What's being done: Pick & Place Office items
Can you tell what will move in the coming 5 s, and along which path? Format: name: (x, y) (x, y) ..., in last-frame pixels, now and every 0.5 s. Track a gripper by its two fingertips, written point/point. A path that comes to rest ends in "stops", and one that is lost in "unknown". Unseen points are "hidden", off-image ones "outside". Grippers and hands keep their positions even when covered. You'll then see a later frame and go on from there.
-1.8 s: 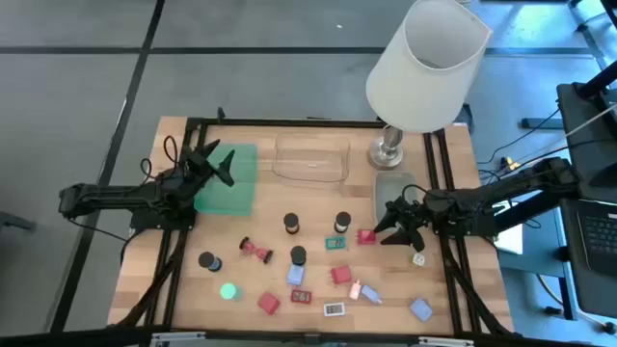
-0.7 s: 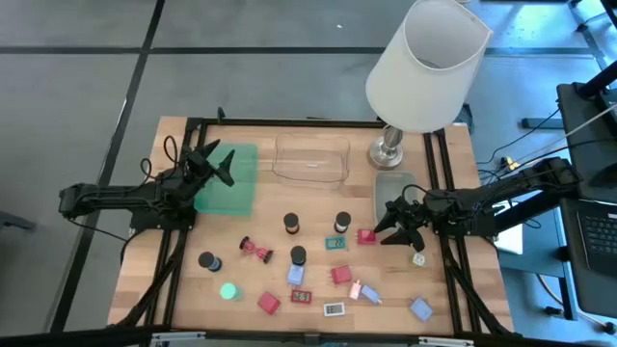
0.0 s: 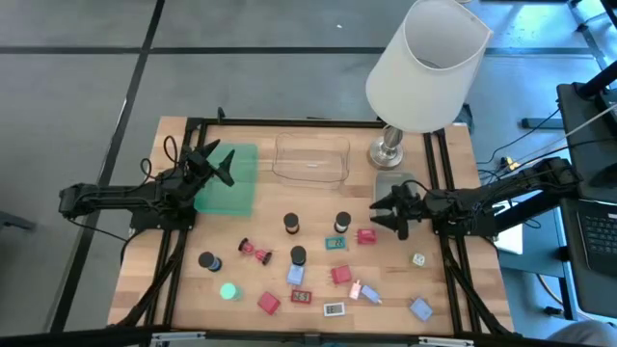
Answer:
robot's right gripper: (369, 218)/(369, 207) (370, 193)/(375, 184) (373, 184)/(379, 176) (372, 191)/(379, 178) (383, 240)/(390, 230) (398, 270)/(409, 260) (408, 271)/(422, 258) (409, 265)/(419, 248) (410, 263)/(420, 245) (413, 267)/(423, 249) (416, 265)/(422, 254)

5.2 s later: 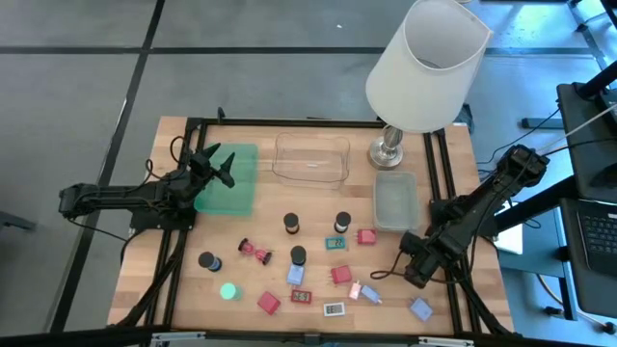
robot's right gripper: (415, 266)/(419, 258) (410, 256)/(414, 247) (405, 209)/(413, 203) (392, 190)/(400, 185) (386, 193)/(393, 188) (385, 196)/(393, 190) (387, 195)/(399, 185) (374, 213)/(382, 201) (364, 260)/(372, 246) (363, 293)/(370, 275) (369, 303)/(374, 284)

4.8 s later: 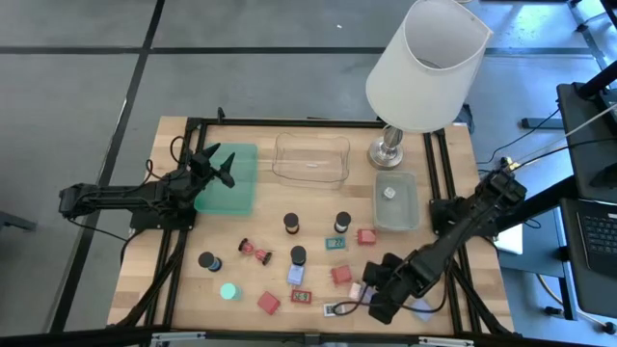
small blue bottle: (371, 294) (371, 294) (370, 293) (373, 269) (379, 240) hidden hidden hidden hidden hidden hidden
robot's right gripper: (370, 302)/(376, 284) (367, 305)/(372, 287) (368, 300)/(372, 293) (369, 284)/(374, 280) (382, 224)/(388, 220) (389, 201)/(396, 198) (393, 204)/(400, 201) (386, 206)/(392, 203) (383, 205)/(391, 201) (386, 203)/(399, 197) (356, 224)/(365, 215)

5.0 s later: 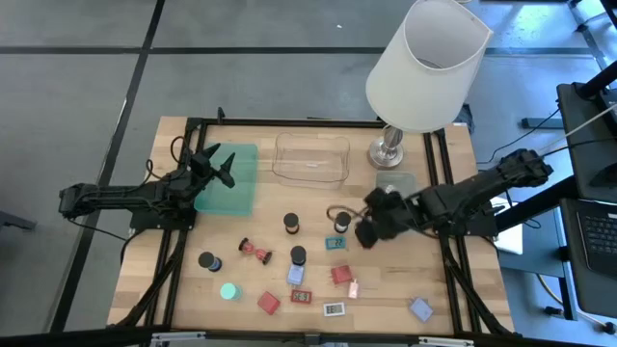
robot's right gripper: (356, 224)/(365, 215) (350, 276)/(355, 263) (355, 289)/(351, 274) (362, 294)/(352, 282) (357, 292)/(346, 283) (351, 296)/(341, 285) (347, 295)/(339, 283) (348, 297)/(342, 283) (351, 297)/(345, 283) (353, 299)/(347, 282) (357, 298)/(351, 279)

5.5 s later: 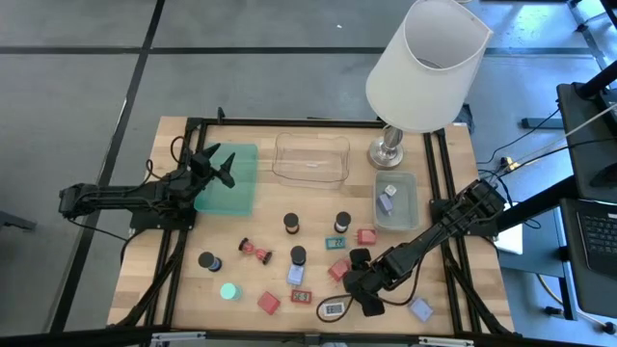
small pink bottle: hidden hidden hidden (388, 203) hidden hidden hidden hidden (387, 218) stops
robot's right gripper: (357, 296)/(354, 281) (359, 272)/(359, 257) (391, 209)/(400, 199) (395, 212)/(404, 203) (384, 216)/(392, 207) (382, 216)/(391, 204) (378, 216)/(389, 204) (393, 270)/(406, 263) (413, 309)/(427, 301) (407, 315)/(424, 300) (412, 316)/(426, 300)

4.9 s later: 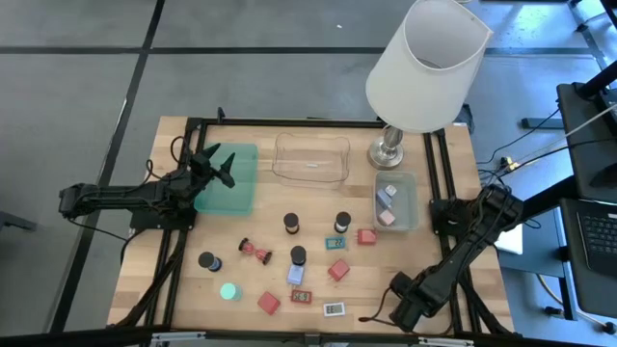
robot's right gripper: (410, 315)/(425, 298) (416, 314)/(426, 304) (398, 282)/(409, 273) (396, 213)/(408, 204) (385, 213)/(396, 204) (384, 213)/(397, 202) (384, 207)/(397, 194) (333, 264)/(331, 245) (334, 280)/(329, 263) (338, 282)/(330, 266) (338, 285)/(330, 267)

